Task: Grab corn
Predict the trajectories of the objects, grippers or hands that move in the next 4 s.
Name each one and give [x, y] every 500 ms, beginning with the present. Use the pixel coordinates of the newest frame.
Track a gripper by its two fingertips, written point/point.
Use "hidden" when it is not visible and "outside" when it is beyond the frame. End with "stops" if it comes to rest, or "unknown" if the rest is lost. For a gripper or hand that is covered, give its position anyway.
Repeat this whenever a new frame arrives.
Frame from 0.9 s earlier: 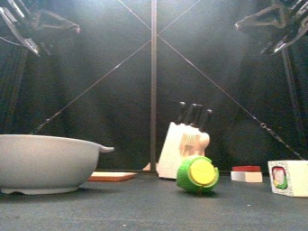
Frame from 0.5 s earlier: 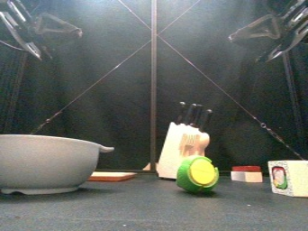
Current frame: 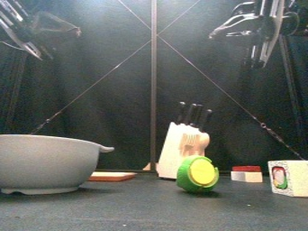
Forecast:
left gripper: [79, 30]/[79, 34] [79, 32]/[78, 35] [79, 33]/[78, 37] [78, 35]/[78, 38] [78, 36]/[77, 39] [77, 37]/[76, 41] [77, 39]/[76, 42] stops
right gripper: [210, 35]/[212, 38] [205, 43]/[208, 45] [214, 62]/[217, 64] [225, 87]/[229, 88] [226, 105]/[230, 106] [220, 132]/[225, 132] [197, 139]/[214, 153] [189, 156]/[211, 169] [187, 170]/[212, 177]

